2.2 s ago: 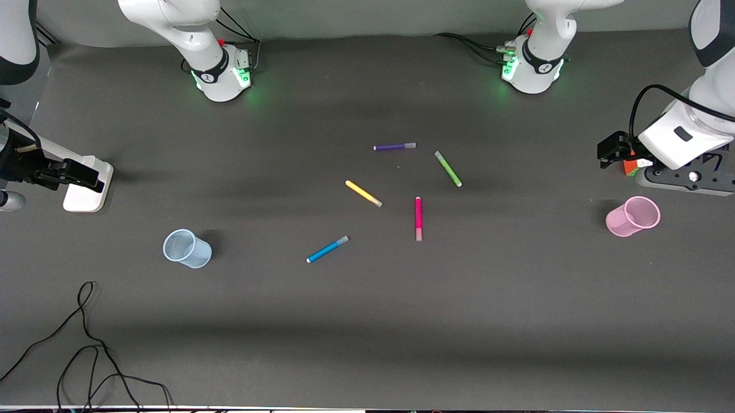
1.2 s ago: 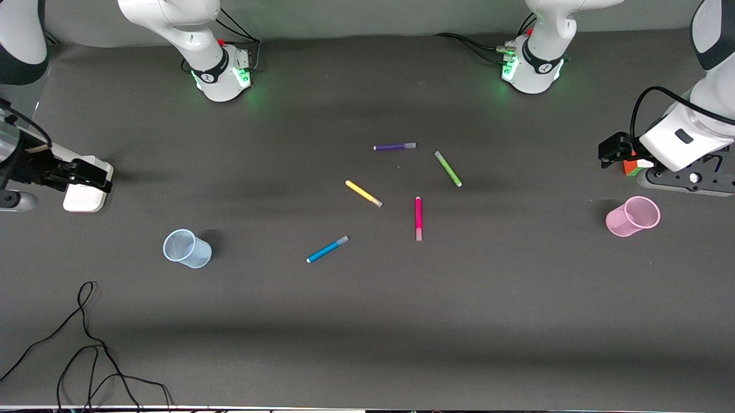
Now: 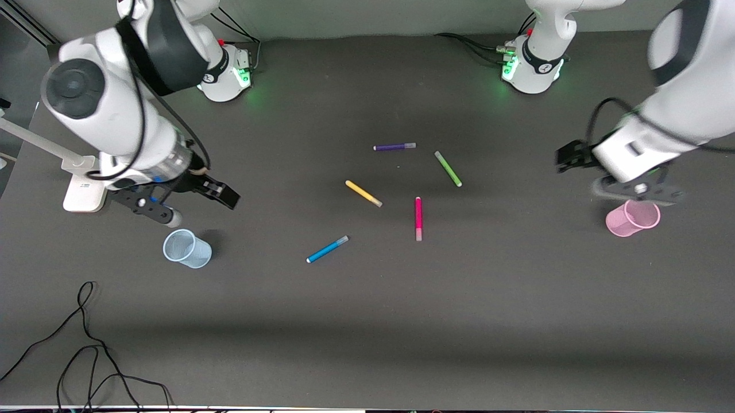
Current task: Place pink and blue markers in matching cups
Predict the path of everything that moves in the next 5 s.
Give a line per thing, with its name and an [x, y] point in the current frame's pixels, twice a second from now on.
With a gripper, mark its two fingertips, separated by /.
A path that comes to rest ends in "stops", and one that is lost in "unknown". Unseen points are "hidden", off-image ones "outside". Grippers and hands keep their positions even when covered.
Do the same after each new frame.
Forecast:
blue marker: [327, 249] [327, 249] [327, 249] [327, 249] [327, 249] [327, 249] [327, 249] [327, 249] [327, 249] [326, 248] [300, 242]
pink marker: [418, 218] [418, 218] [418, 218] [418, 218] hidden hidden [459, 218] [526, 212] [596, 217] [641, 225] [648, 221]
robot's left gripper: [562, 168]/[607, 175] [474, 198]/[513, 200] [434, 218]/[467, 219] [411, 223]/[440, 223] [414, 224]/[433, 224] [423, 227]/[428, 227] [451, 233]/[457, 233] [521, 223]/[527, 226] [594, 223]/[599, 228] [623, 224]/[626, 231] [634, 219]/[636, 226]
robot's right gripper: [197, 190]/[232, 205] [249, 200]/[274, 227] [297, 202]/[315, 233] [323, 208]/[337, 239] [331, 218]/[344, 247] [333, 225]/[343, 253] [333, 228]/[343, 255] [333, 230]/[343, 255] [336, 240]/[340, 249] [336, 243]/[338, 248] [316, 236]/[319, 241]

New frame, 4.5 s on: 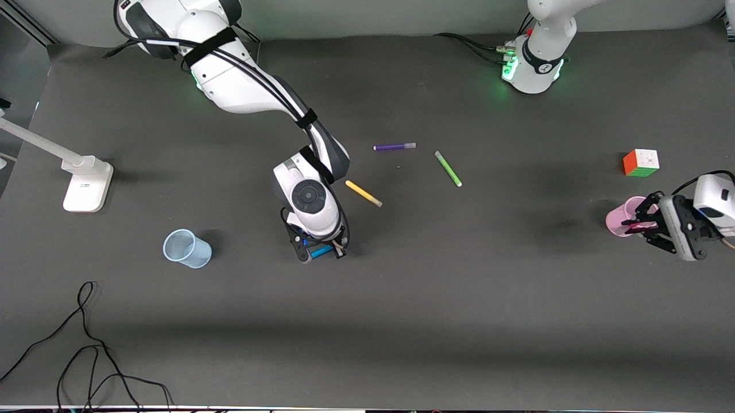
blue marker: [326, 248] [297, 241] [234, 223] [147, 217] [142, 209] [145, 205] [163, 214] [172, 224] [173, 230] [181, 241] [184, 244]
robot's left gripper: [625, 224]/[627, 230] [635, 219]/[637, 225] [630, 219]/[631, 225] [628, 210]/[633, 231] [642, 204]/[653, 238] [630, 160]/[663, 189] [615, 149]/[664, 163] [592, 146]/[642, 156] [591, 145]/[640, 155] [583, 142]/[633, 154] [590, 151]/[642, 161]
robot's right gripper: [336, 243]/[338, 247] [313, 235]/[316, 240] [243, 206]/[248, 211] [142, 200]/[150, 202] [114, 190]/[121, 189] [142, 191]/[149, 190] [158, 200]/[163, 199] [166, 212]/[171, 212] [168, 219]/[173, 218] [168, 224]/[175, 222] [152, 233]/[179, 228]

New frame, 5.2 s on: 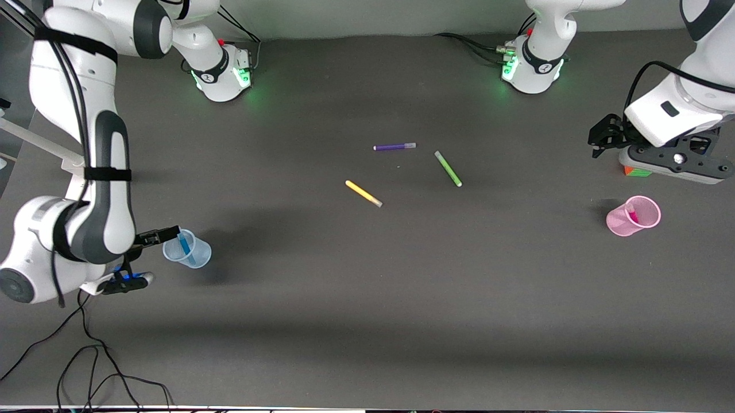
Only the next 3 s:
robot's left gripper: [596, 154]/[648, 165] [607, 159]/[659, 170] [623, 163]/[675, 172] stops
robot's right gripper: [148, 235]/[177, 229] [128, 228]/[160, 225] [124, 203]/[161, 205] [103, 191]/[143, 194] [80, 183]/[121, 188] [73, 182]/[113, 187] [61, 182]/[102, 185]

